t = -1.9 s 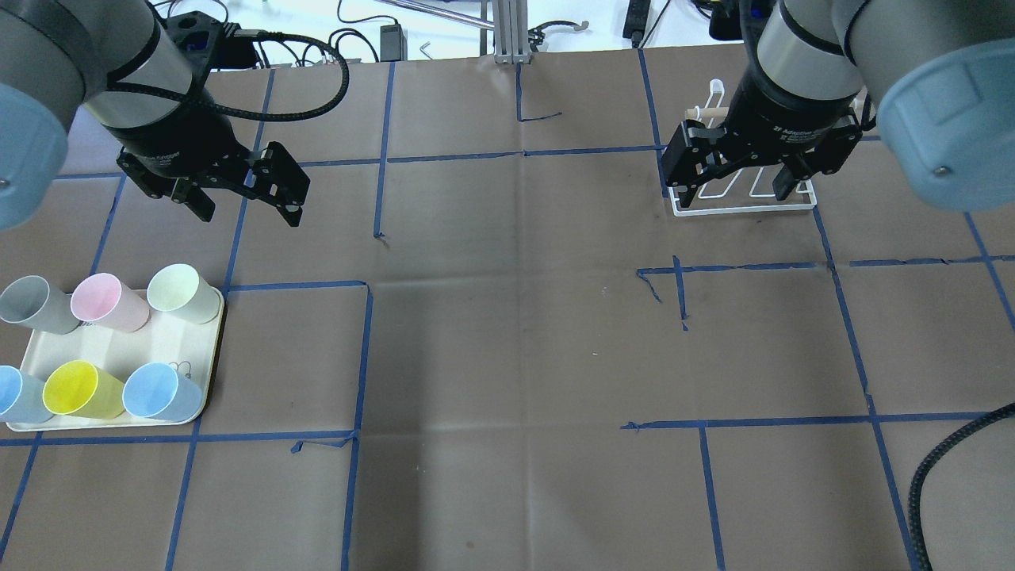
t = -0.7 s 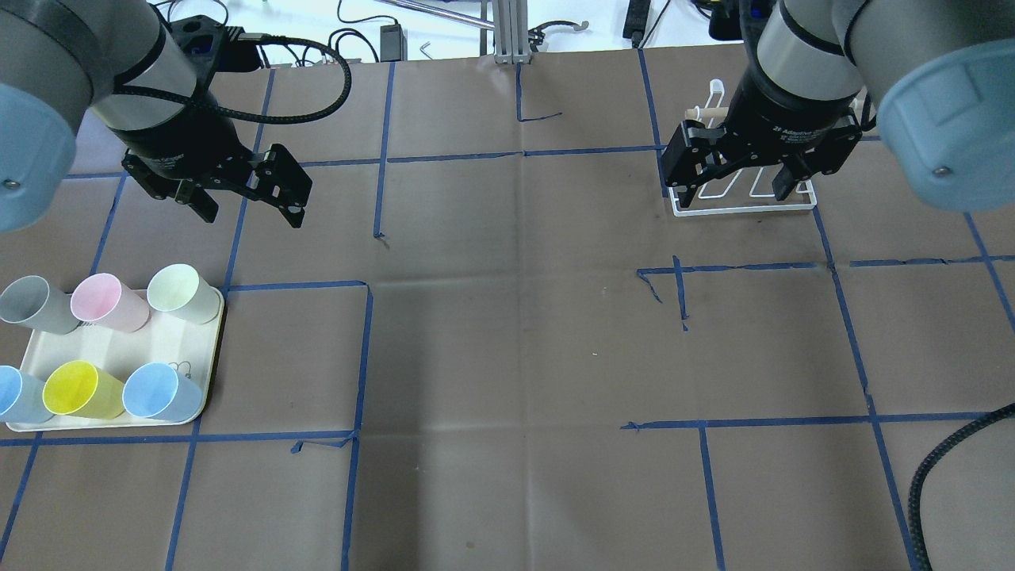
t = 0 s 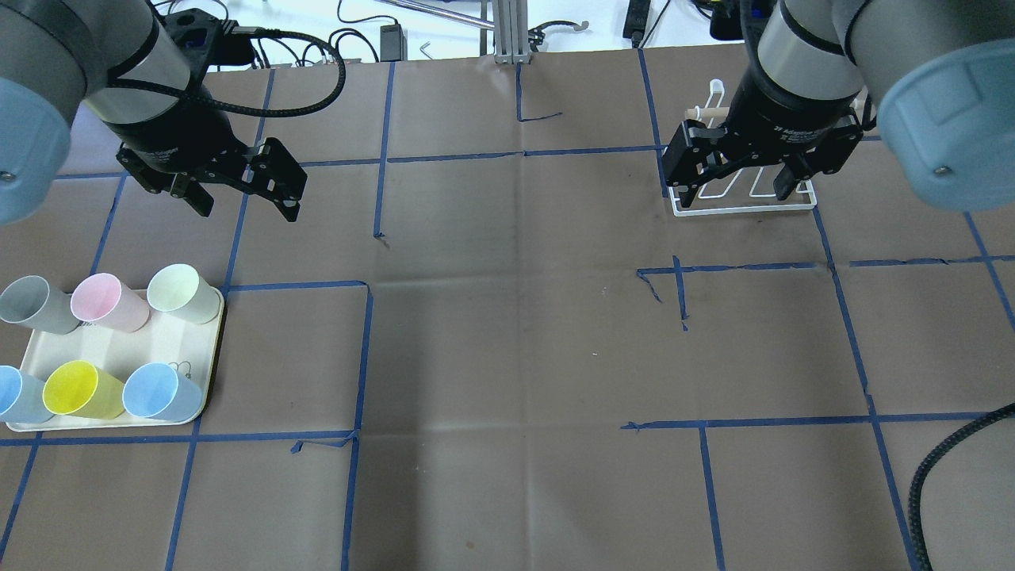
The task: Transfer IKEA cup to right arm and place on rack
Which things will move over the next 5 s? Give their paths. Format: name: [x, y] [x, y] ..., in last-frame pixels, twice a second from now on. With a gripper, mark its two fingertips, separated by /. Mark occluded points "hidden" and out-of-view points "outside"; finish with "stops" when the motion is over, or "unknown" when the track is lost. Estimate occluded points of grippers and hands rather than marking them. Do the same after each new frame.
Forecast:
white cup: [184, 295] [184, 295] [184, 295] [184, 295] [184, 295] [184, 295] [182, 295] [180, 296] [178, 297] [143, 274] [144, 229]
robot's left gripper: [212, 210]/[292, 214] [207, 207]/[287, 212] [173, 206]/[251, 211] [98, 213]/[169, 219] [102, 249]/[165, 254] [146, 275]/[204, 277] [163, 293]/[218, 293] [176, 297]/[211, 297] [186, 293]/[197, 293] [161, 266]/[162, 266] [128, 227]/[130, 227]
robot's right gripper: [686, 201]/[773, 195] [686, 201]/[773, 195] [687, 196]/[774, 190] [681, 194]/[769, 196] [659, 168]/[742, 188] [627, 203]/[698, 233] [588, 223]/[630, 284] [578, 178]/[609, 242] [564, 176]/[585, 246] [554, 205]/[572, 274] [552, 194]/[571, 262]

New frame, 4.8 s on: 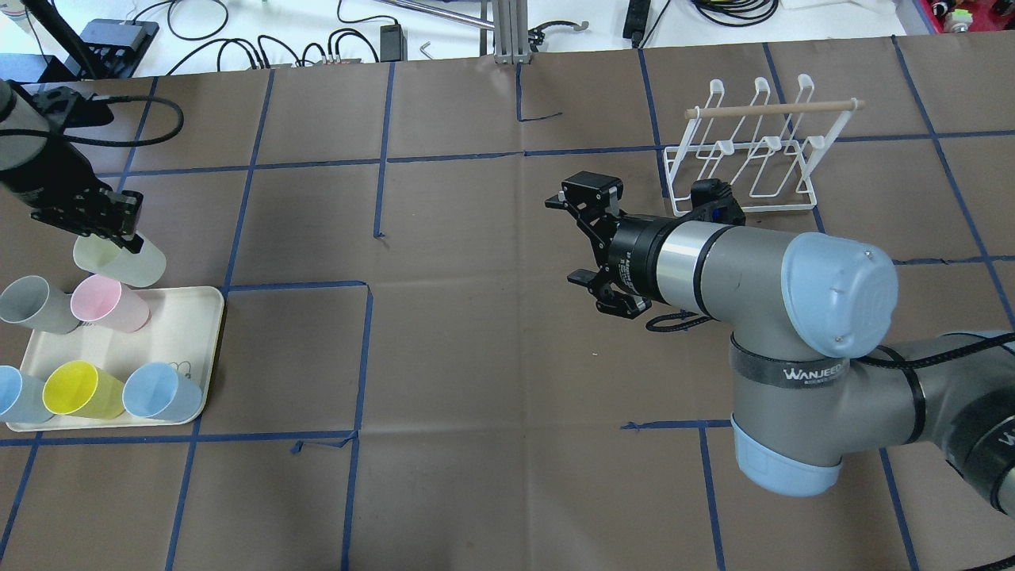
white cup: [120, 259] [176, 190] [232, 122] [293, 63] [401, 90] [442, 113] [478, 134] [493, 144] stops
robot's left gripper: [133, 246]/[135, 246] [168, 189]/[169, 188] [257, 91]/[258, 91] [315, 52]/[316, 52] [405, 111]/[406, 112] [460, 143]/[462, 144] [484, 159]/[485, 161] [493, 175]/[494, 176] stops
robot's right gripper: [553, 203]/[572, 272] [552, 176]/[570, 245] [557, 148]/[573, 218] [575, 130]/[590, 201] [575, 133]/[591, 204] [573, 136]/[589, 206] [571, 142]/[587, 211] [564, 140]/[575, 212] [545, 133]/[551, 206] [510, 110]/[516, 183] [504, 107]/[510, 180]

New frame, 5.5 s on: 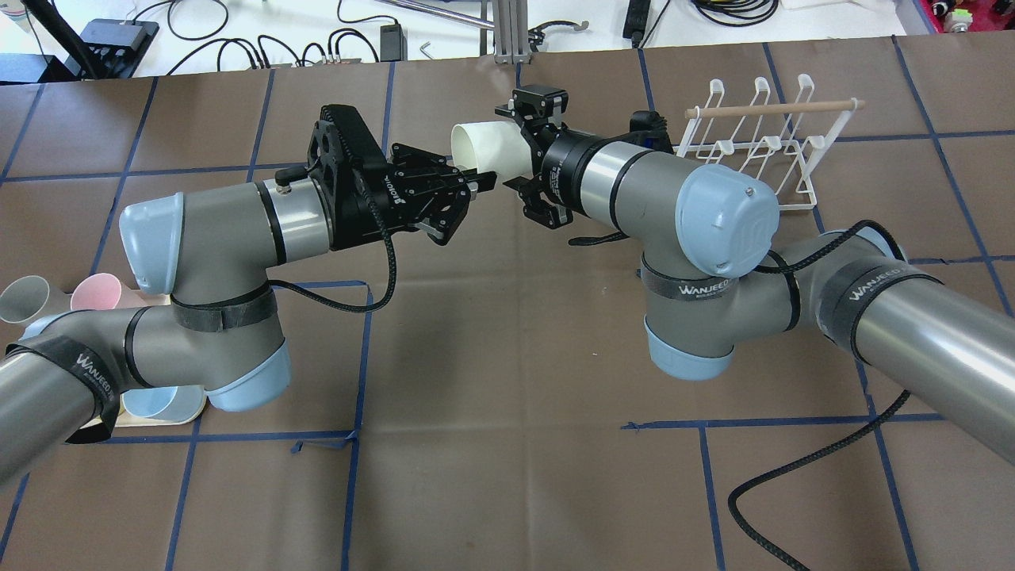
white cup: [495, 147] [494, 147] [494, 146] [496, 145] [515, 130] [580, 85] [646, 63] [703, 37] [731, 31] [728, 50] [721, 67]
robot's left gripper: [495, 177]/[496, 178] [495, 177]/[496, 178] [494, 174]/[496, 177] [465, 150]/[494, 185] [367, 119]/[412, 155] [281, 132]/[339, 148] [232, 149]/[298, 146] [211, 181]/[288, 170] [201, 193]/[282, 185] [148, 228]/[231, 216] [86, 328]/[168, 321]
robot's right gripper: [504, 110]/[510, 180] [502, 116]/[506, 169] [501, 114]/[506, 167] [503, 114]/[507, 165] [516, 93]/[521, 145] [582, 48]/[599, 93] [642, 26]/[677, 51] outside outside [708, 25]/[750, 23] [704, 41]/[745, 39]

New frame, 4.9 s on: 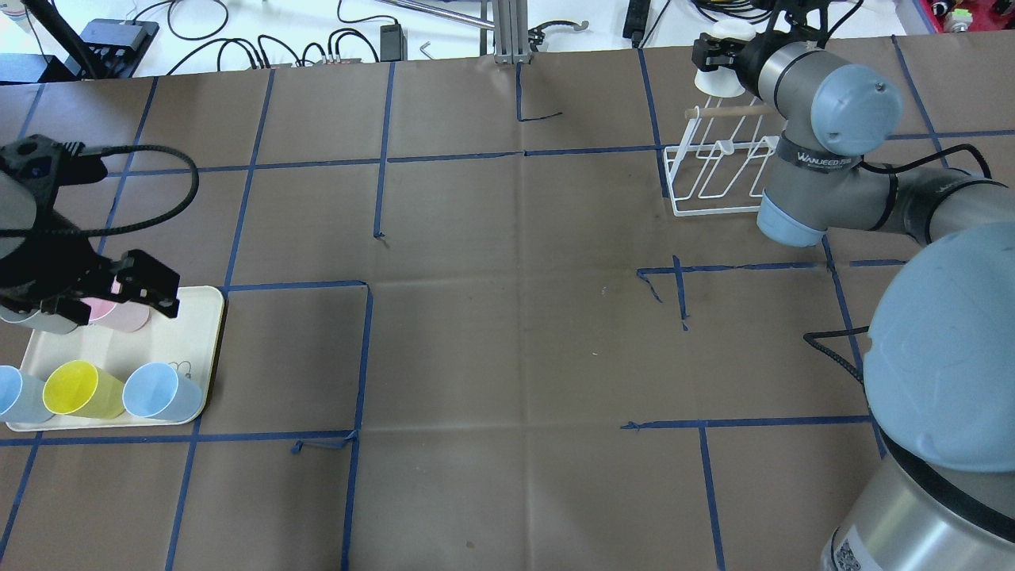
white cup: [722, 65] [718, 80] [708, 105] stops
light blue cup: [163, 392] [163, 392] [163, 392] [163, 392] [163, 392] [163, 392] [159, 388] [138, 371] [134, 304] [174, 203] [219, 117]
robot's left gripper: [92, 313]/[175, 306] [72, 369]/[148, 364] [89, 352]/[158, 347] [121, 358]/[184, 354] [147, 382]/[207, 377] [150, 385]/[207, 380] [177, 386]/[183, 385] [154, 368]/[156, 367] [107, 298]/[109, 298] [141, 202]/[143, 202] [220, 101]/[221, 101]
robot's right gripper: [705, 38]/[746, 36] [702, 50]/[744, 48] [698, 49]/[756, 48] [698, 27]/[759, 25] outside [660, 19]/[718, 50] [636, 65]/[665, 124] [626, 73]/[640, 140] [617, 82]/[630, 146] stops

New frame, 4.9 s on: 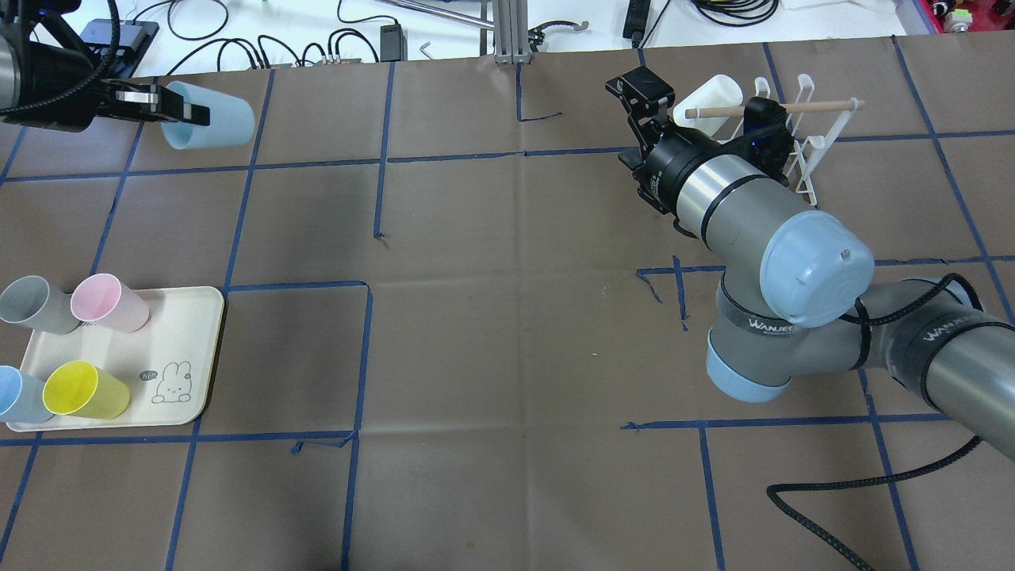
light blue cup: [208, 116] [291, 123] [375, 131] [451, 138] [457, 140] [465, 143] [476, 147] stops
robot's left gripper: [208, 113]/[209, 113] [317, 67]/[318, 68] [423, 124]/[424, 125] [447, 164]/[448, 165] [451, 166]/[452, 167] [473, 175]/[474, 176] stops
robot's right gripper: [615, 85]/[625, 150] [603, 88]/[608, 156] [584, 93]/[585, 163] [580, 103]/[581, 172] [576, 114]/[578, 183] [545, 119]/[550, 189] [520, 120]/[529, 191] [507, 112]/[517, 184] [496, 104]/[507, 174] [492, 106]/[504, 176] [486, 110]/[498, 177]

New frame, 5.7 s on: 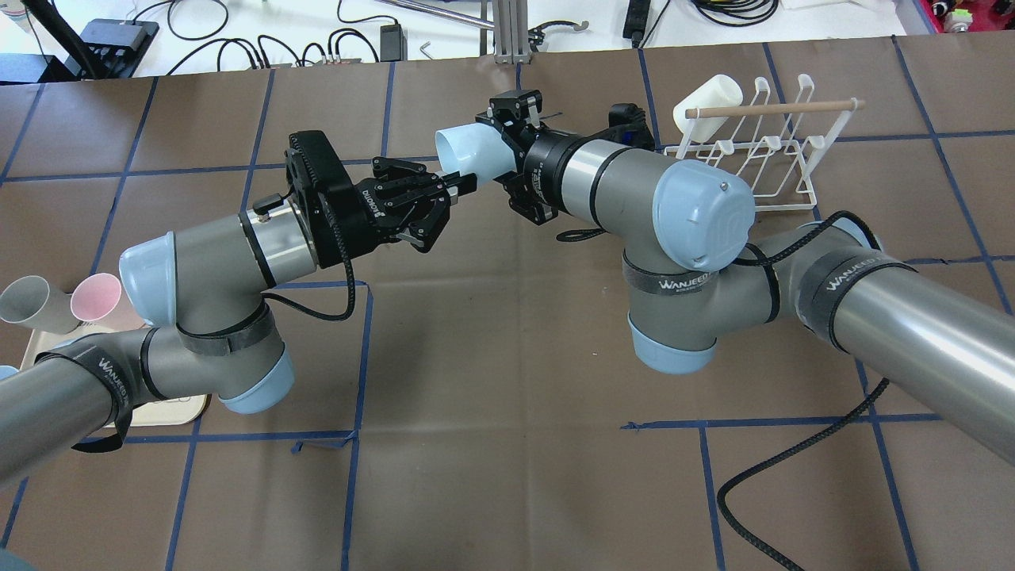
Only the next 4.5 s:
light blue cup: [479, 151] [478, 152] [480, 149] [507, 128] [578, 83] [672, 57] [768, 36] [837, 31] [837, 43] [826, 49]
robot's left gripper: [476, 177]/[477, 179] [472, 171]/[481, 183] [432, 153]/[469, 196] [344, 131]/[387, 156] [294, 114]/[343, 110] [313, 132]/[374, 124] [277, 166]/[348, 159] [237, 200]/[312, 194] [219, 202]/[296, 197] [219, 199]/[297, 192]
robot's right gripper: [484, 118]/[494, 171] [483, 121]/[493, 170] [483, 119]/[493, 168] [503, 95]/[511, 145] [580, 44]/[593, 90] [669, 19]/[700, 47] outside/[810, 8] [827, 0]/outside [821, 21]/[865, 19] [805, 31]/[847, 29]

